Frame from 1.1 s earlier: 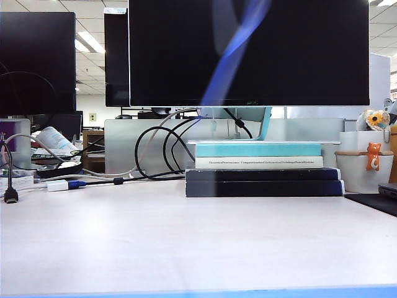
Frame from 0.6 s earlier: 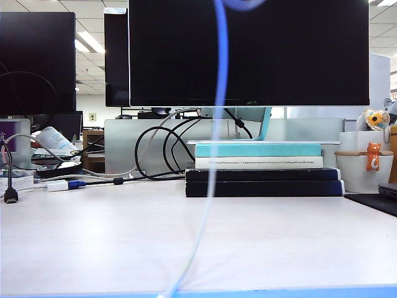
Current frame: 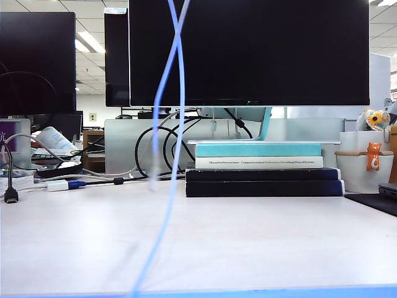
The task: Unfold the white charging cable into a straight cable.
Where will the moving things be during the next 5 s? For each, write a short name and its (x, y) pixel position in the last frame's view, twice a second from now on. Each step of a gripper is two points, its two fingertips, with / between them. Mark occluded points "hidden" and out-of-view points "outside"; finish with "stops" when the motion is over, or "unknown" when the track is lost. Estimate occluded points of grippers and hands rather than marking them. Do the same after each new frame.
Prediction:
white charging cable: (174, 112) (184, 112) (177, 106) (179, 112) (186, 110) (201, 88) (226, 24) (214, 31) (202, 53) (254, 174) (217, 192)
robot's left gripper: outside outside outside outside outside outside outside (87, 91)/(115, 64) (33, 43)/(74, 46) outside/(29, 53) (40, 30)/(72, 25)
robot's right gripper: outside outside outside outside outside outside (333, 13)/(335, 14) (373, 10)/(374, 10) (371, 64)/(372, 63) (359, 93)/(361, 92) (336, 88)/(360, 87)

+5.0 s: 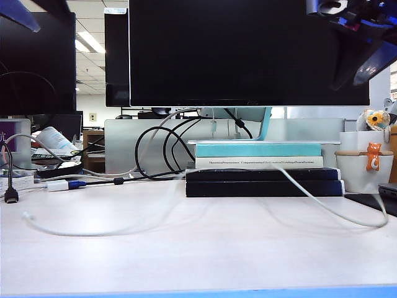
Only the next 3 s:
robot's left gripper: (39, 30)/(72, 25) outside outside outside outside outside outside
robot's right gripper: (335, 88)/(360, 87) (340, 44)/(369, 46) outside outside outside outside outside

